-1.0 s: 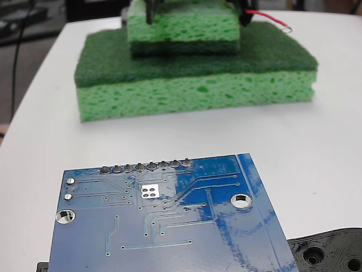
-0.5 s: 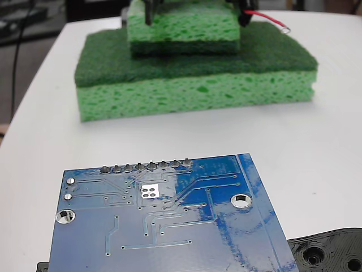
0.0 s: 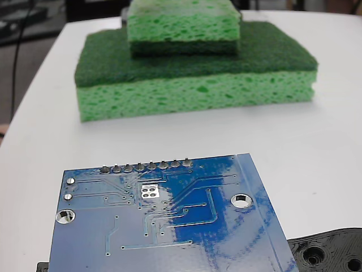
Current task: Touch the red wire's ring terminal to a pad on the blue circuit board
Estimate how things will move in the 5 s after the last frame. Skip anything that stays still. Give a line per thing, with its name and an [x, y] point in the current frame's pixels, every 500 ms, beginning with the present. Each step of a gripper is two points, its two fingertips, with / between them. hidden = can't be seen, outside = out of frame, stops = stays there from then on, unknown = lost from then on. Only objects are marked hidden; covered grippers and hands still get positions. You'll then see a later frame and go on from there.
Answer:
red wire with ring terminal: hidden hidden hidden [128, 44] [147, 111] [158, 151] [153, 151] [148, 137] [152, 101] [186, 9] hidden
black robot gripper: outside outside outside [1, 44]/[119, 42] [5, 93]/[132, 91] [6, 122]/[139, 120] [4, 121]/[135, 120] [3, 110]/[131, 110] [0, 82]/[132, 80] [25, 0]/[153, 3] outside

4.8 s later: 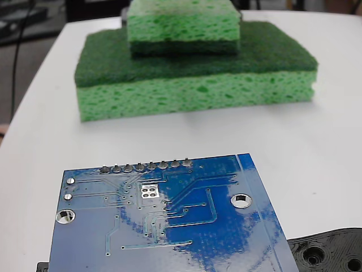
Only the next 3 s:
red wire with ring terminal: hidden [313, 1] [280, 13] [263, 20] stops
black robot gripper: outside [170, 5]/[265, 5] [152, 17]/[248, 19] [143, 24]/[239, 27] stops

